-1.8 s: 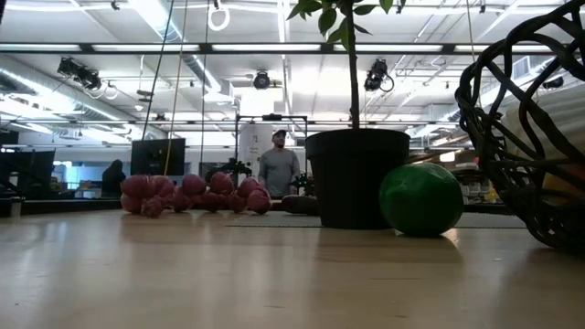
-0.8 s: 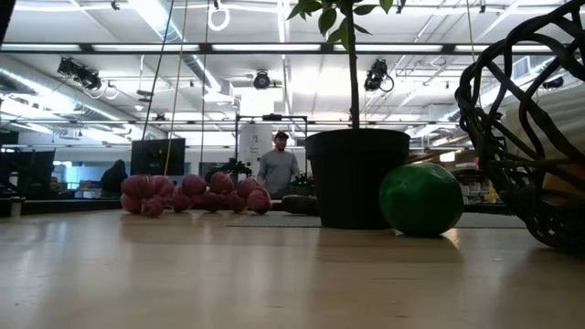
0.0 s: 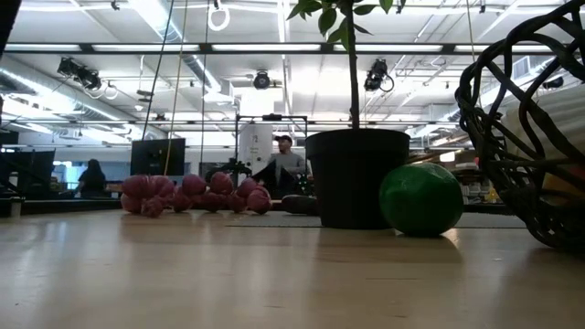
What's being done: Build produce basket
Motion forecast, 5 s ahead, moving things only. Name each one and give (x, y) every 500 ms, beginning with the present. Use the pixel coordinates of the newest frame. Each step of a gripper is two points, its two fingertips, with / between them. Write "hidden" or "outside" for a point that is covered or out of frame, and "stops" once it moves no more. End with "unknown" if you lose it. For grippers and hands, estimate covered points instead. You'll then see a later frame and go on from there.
robot's left gripper: outside outside outside outside outside outside outside outside outside outside (202, 28)/(226, 19)

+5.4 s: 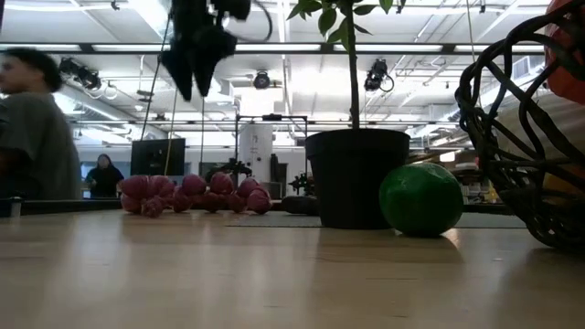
dark purple eggplant: (309, 206) (309, 206) (309, 206) (310, 206) (315, 206) (316, 205) (319, 205) stops
robot's left gripper: (187, 100)/(203, 96) (254, 116)/(263, 109) (283, 152)/(290, 153) (288, 189)/(291, 191) (298, 194)/(301, 199) (297, 198)/(301, 202) (282, 182)/(283, 182) (287, 165)/(287, 165) (310, 169)/(292, 179) (324, 170)/(314, 179) (317, 194)/(310, 202)

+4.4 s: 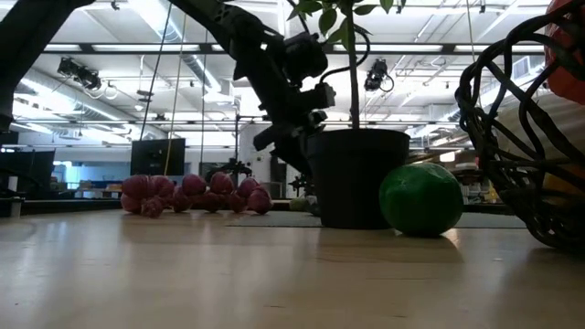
dark purple eggplant: (323, 206) (323, 206) (323, 206) (324, 206) (326, 206) hidden hidden (287, 80) (270, 8) hidden hidden
robot's left gripper: (324, 166)/(312, 175) (315, 199)/(304, 207) (296, 189)/(322, 183) (305, 211)/(333, 201) (313, 216)/(342, 206) (322, 215)/(334, 210) (320, 163)/(331, 157) (279, 105)/(286, 99) outside outside outside

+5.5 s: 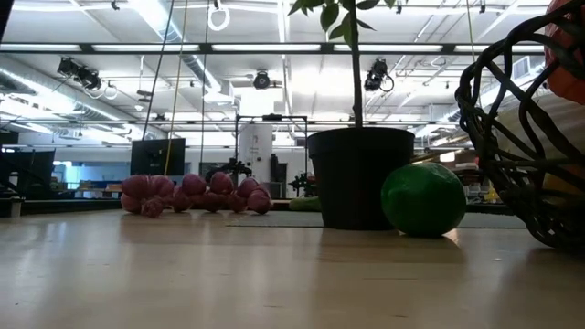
dark purple eggplant: hidden hidden hidden (386, 112) (386, 112) (372, 110) (352, 107) stops
plant in black pot: (359, 141) (359, 141) (359, 141) (359, 141) (359, 141) (353, 139) (345, 137) stops
robot's right gripper: outside outside outside outside outside (375, 18)/(412, 61) (346, 75)/(394, 102) (375, 60)/(406, 93) (481, 37)/(435, 59) (397, 36)/(363, 15) (358, 73)/(335, 49)

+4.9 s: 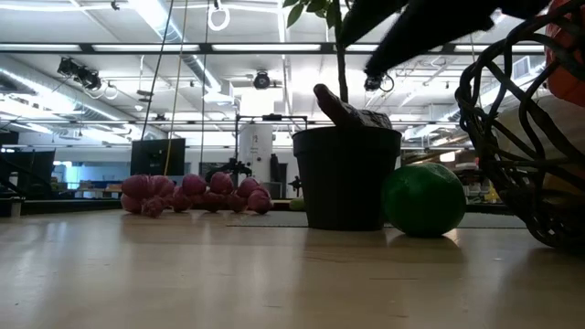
dark purple eggplant: (352, 110) (354, 109) (361, 109) (369, 110) (376, 75) hidden hidden hidden hidden hidden hidden
robot's left gripper: outside outside outside outside outside outside outside outside outside outside (179, 3)/outside
robot's right gripper: (369, 74)/(343, 48) (346, 86)/(324, 65) (351, 130)/(323, 99) (342, 123)/(328, 107) (323, 61)/(321, 60) outside outside outside outside outside outside

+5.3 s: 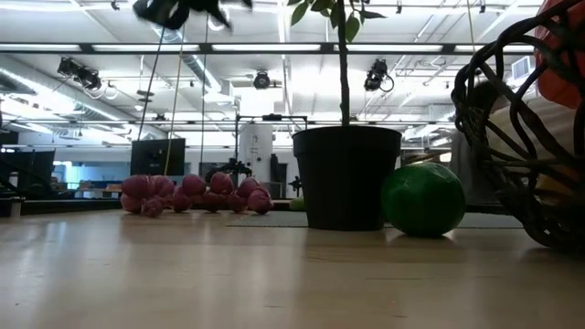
plant in black pot: (346, 140) (346, 140) (346, 140) (346, 140) (346, 140) (346, 140) (349, 140) (351, 137) (344, 131) (331, 124) (320, 119)
robot's left gripper: (230, 32)/(248, 13) (236, 114)/(263, 96) (273, 126)/(295, 105) (281, 126)/(303, 104) (281, 128)/(302, 105) (284, 129)/(303, 108) (293, 149)/(313, 127) (299, 159)/(315, 142) (306, 151)/(314, 144) (299, 136)/(305, 129) (280, 139)/(288, 131)
robot's right gripper: outside outside (518, 14)/(545, 36) (452, 82)/(484, 109) (403, 100)/(430, 124) (385, 122)/(409, 144) (385, 138)/(404, 155) (385, 150)/(394, 157) (385, 154)/(387, 156) (369, 141)/(371, 142) (345, 143)/(346, 144)

